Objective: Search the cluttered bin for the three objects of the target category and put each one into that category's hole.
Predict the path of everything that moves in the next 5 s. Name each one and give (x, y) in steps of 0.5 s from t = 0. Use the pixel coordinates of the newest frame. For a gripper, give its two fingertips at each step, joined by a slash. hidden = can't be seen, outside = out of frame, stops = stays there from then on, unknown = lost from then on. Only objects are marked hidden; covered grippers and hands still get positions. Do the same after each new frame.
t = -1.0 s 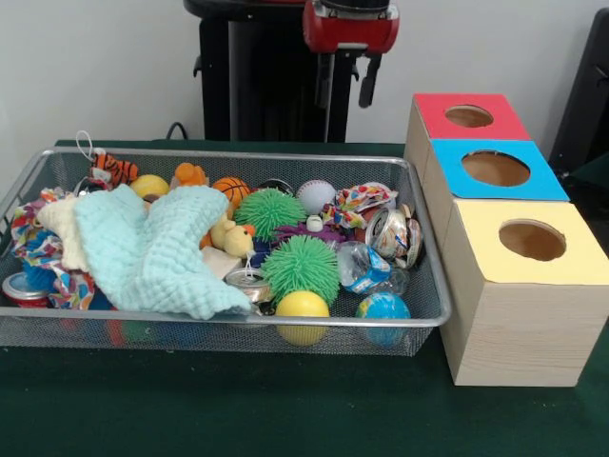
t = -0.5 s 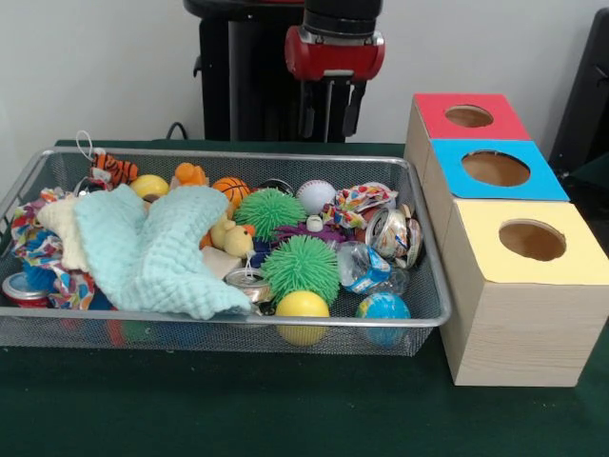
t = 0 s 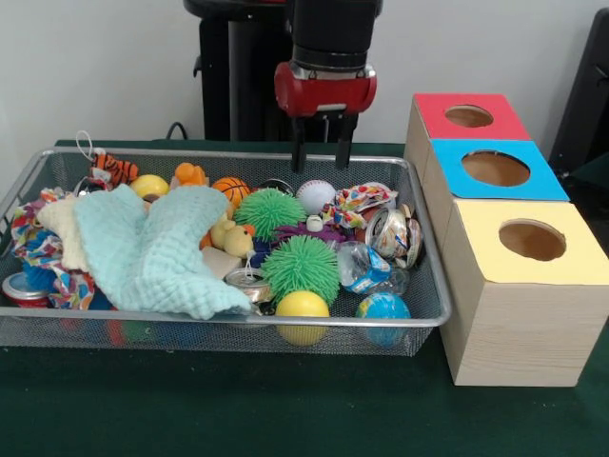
yellow plush duck: (232, 236) (232, 236) (232, 236) (232, 236) (232, 236) (233, 236) (235, 235) (237, 232) (241, 230) (249, 233) (282, 205)
crushed silver and gold can: (249, 289) (249, 289) (249, 289) (249, 289) (249, 289) (249, 289) (249, 289) (248, 287) (248, 283) (248, 284) (256, 257)
gripper: (333, 168)/(302, 172) (301, 201)/(271, 207) (295, 215)/(265, 223) (302, 223)/(272, 232) (279, 232)/(248, 241) (255, 232)/(224, 240) (258, 235)/(229, 245) (255, 229)/(226, 238) (233, 220)/(233, 220) (243, 222)/(243, 222) (270, 206)/(270, 206)

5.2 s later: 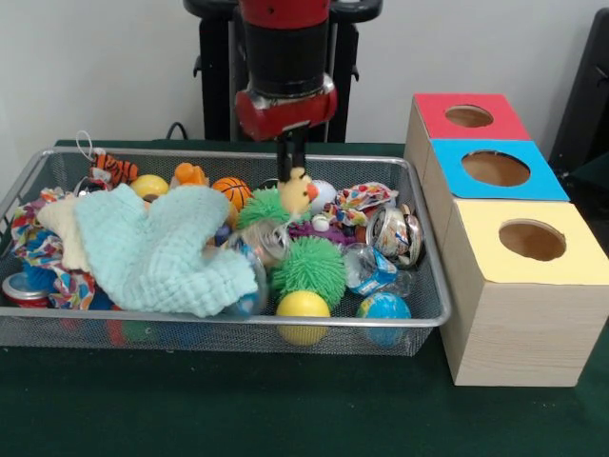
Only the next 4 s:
yellow plush duck: (296, 192) (346, 155) (376, 143) (382, 140) (376, 139) (375, 133) (370, 130) (357, 126) (341, 116)
crushed silver and gold can: (260, 246) (335, 208) (377, 206) (388, 208) (379, 206) (373, 199) (368, 198) (351, 194) (330, 185)
gripper: (289, 182)/(289, 182) (341, 139)/(341, 139) (373, 128)/(373, 128) (374, 128)/(374, 128) (368, 127)/(368, 127) (366, 119)/(366, 119) (365, 118)/(365, 118) (351, 118)/(351, 118) (333, 104)/(333, 104)

